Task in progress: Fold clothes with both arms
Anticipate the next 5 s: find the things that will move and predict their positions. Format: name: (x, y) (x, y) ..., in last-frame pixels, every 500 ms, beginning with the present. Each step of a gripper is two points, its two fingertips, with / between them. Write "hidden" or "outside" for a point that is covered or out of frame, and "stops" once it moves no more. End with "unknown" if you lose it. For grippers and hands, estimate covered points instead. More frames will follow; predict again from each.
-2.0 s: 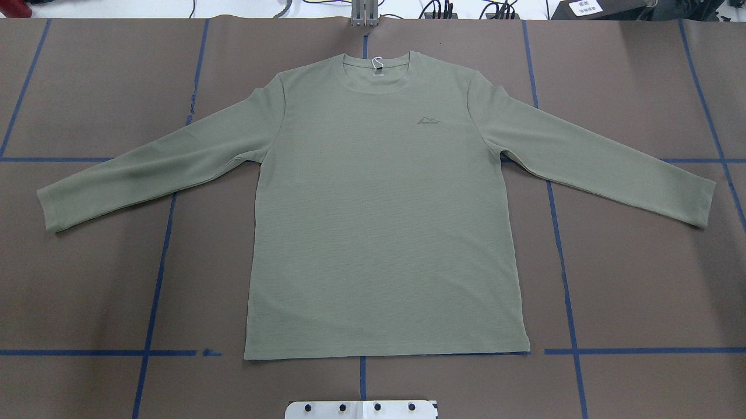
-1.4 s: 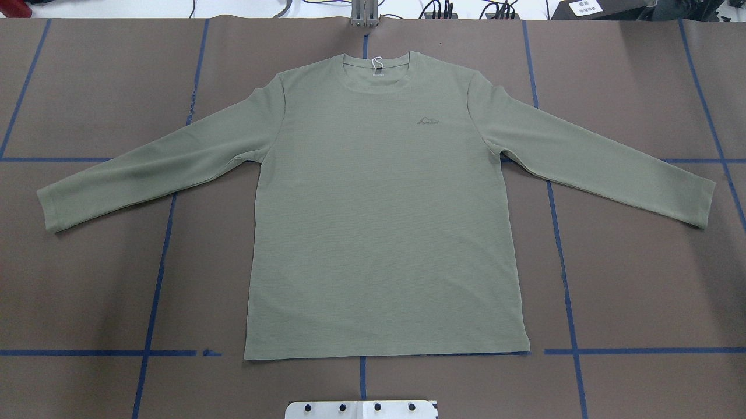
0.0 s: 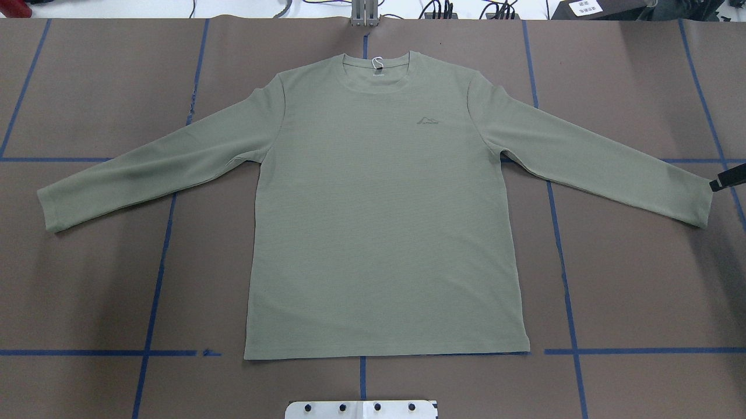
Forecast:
green long-sleeve shirt: (380, 203) (380, 203) (380, 203) (380, 203) (380, 203) (380, 203) (380, 203) (380, 202) (376, 201) (367, 201) (358, 202)
robot's right gripper: (714, 188)/outside (699, 193)/(734, 186) (690, 200)/(725, 193) (691, 203)/(726, 196) (693, 207)/(728, 200) (694, 208)/(721, 202) (696, 206)/(713, 203) (700, 201)/(701, 201) (683, 181)/(684, 181) (613, 123)/(614, 123) (499, 93)/(500, 93)

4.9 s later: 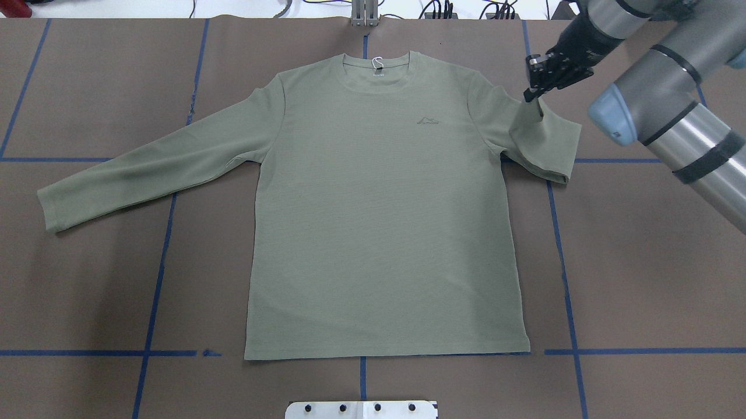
robot's left gripper: outside outside outside outside outside outside outside outside outside/(38, 180) (22, 210)/(63, 199) (21, 214)/(63, 203)
robot's right gripper: (521, 98)/(522, 98) (399, 83)/(401, 83) (317, 121)/(318, 121) (289, 135)/(290, 135) (286, 143)/(288, 143) (234, 173)/(257, 169) (231, 165)/(277, 161) (316, 134)/(363, 133) (451, 123)/(495, 119) (534, 126)/(576, 119) (545, 126)/(587, 119)

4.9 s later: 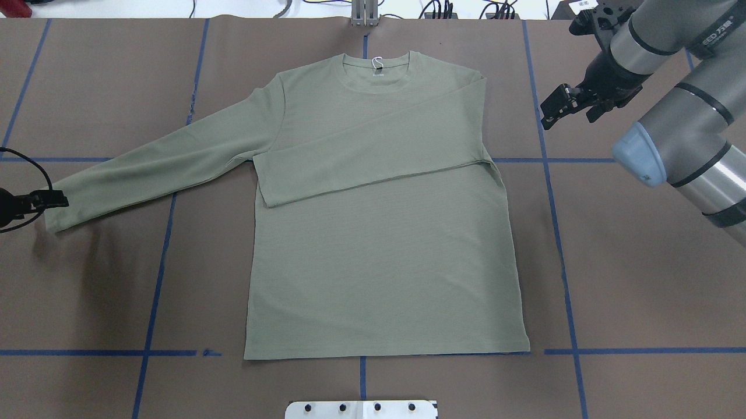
robot's left gripper: (21, 214)/(63, 203) (21, 215)/(63, 204) (26, 214)/(62, 205) (32, 213)/(60, 207) (40, 212)/(56, 208) (39, 212)/(57, 208) (31, 214)/(61, 206) (32, 214)/(62, 207) (41, 213)/(56, 209) (50, 210)/(51, 210) (70, 195)/(71, 195)
robot's right gripper: (545, 126)/(586, 119) (546, 126)/(587, 119) (546, 125)/(588, 118) (547, 123)/(588, 116) (546, 123)/(588, 116) (547, 122)/(588, 116) (547, 123)/(588, 116) (546, 123)/(588, 116) (546, 122)/(588, 116) (547, 123)/(589, 117) (563, 131)/(605, 125)

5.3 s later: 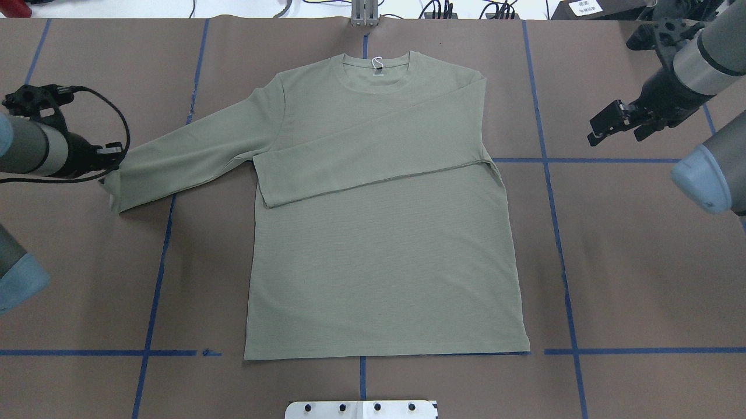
green long-sleeve shirt: (360, 205) (370, 207) (380, 210) stops
robot's left gripper: (116, 163)/(117, 162) (218, 107)/(219, 106) (371, 81)/(372, 80) (441, 129)/(441, 128) (452, 143)/(453, 142) (461, 174)/(482, 160) (412, 173)/(454, 154) (327, 176)/(372, 166) (244, 203)/(293, 200) (231, 213)/(281, 211) (233, 214)/(283, 212)
robot's right gripper: (593, 143)/(636, 138) (641, 163)/(685, 158) (655, 171)/(699, 166) (656, 171)/(699, 167) (655, 171)/(698, 166) (653, 169)/(697, 164) (646, 165)/(689, 161) (585, 189)/(627, 189) (527, 257)/(572, 259) (501, 312)/(545, 313) (499, 329)/(543, 329)

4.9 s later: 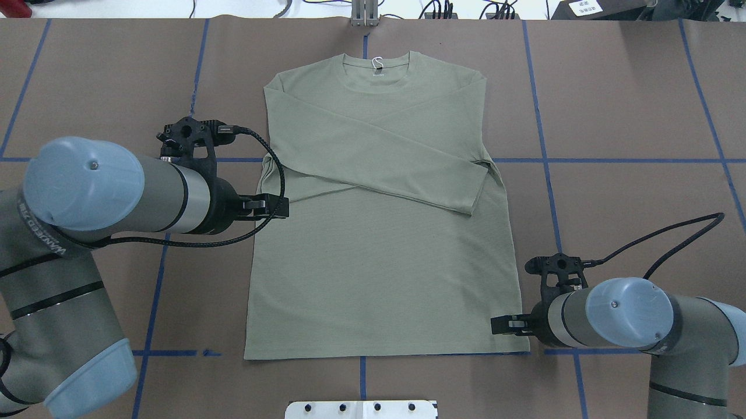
robot's left gripper: (233, 214)/(283, 212) (233, 214)/(283, 211) (232, 214)/(282, 212) (232, 218)/(282, 216) (246, 296)/(294, 291) (237, 347)/(283, 340) (229, 353)/(274, 347) (234, 353)/(270, 348) (245, 352)/(265, 349) (255, 349)/(256, 349) (238, 355)/(240, 355)
robot's right gripper: (499, 328)/(543, 327) (502, 333)/(540, 333) (515, 336)/(522, 336) (518, 337)/(519, 337) (513, 333)/(514, 333) (514, 322)/(516, 322) (516, 319)/(517, 319) (517, 317)/(518, 317) (520, 313)/(521, 313) (520, 313)/(522, 314) (533, 331)/(534, 331)

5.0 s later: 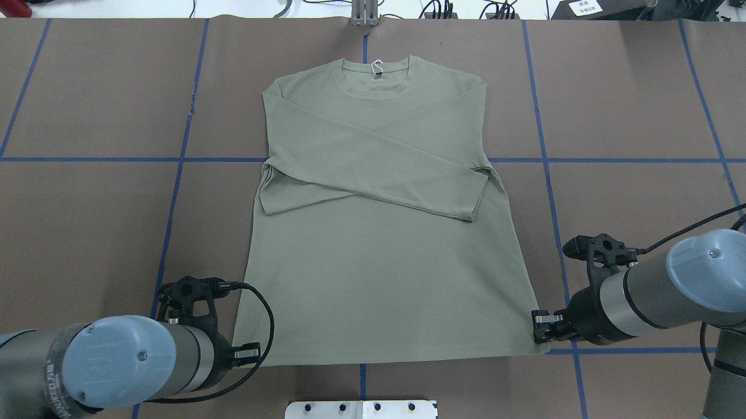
green long-sleeve shirt: (384, 221) (389, 263) (390, 278) (387, 245) (384, 214) (380, 195) (379, 189) stops
robot's left gripper: (237, 357)/(239, 357) (227, 414)/(229, 414) outside (226, 313)/(228, 313) (229, 219)/(230, 219) (230, 161)/(231, 161) (251, 141)/(252, 141) (243, 129)/(244, 129) (248, 122)/(250, 122) (255, 121)/(257, 120) (238, 120)/(274, 116)
robot's right gripper: (535, 335)/(536, 335) (562, 389)/(563, 389) (561, 376)/(562, 376) (528, 266)/(529, 266) (512, 175)/(513, 176) (497, 125)/(498, 126) (490, 113)/(491, 113) (488, 110)/(490, 110) (487, 108)/(488, 108) (484, 108)/(490, 111) (475, 112)/(506, 122)

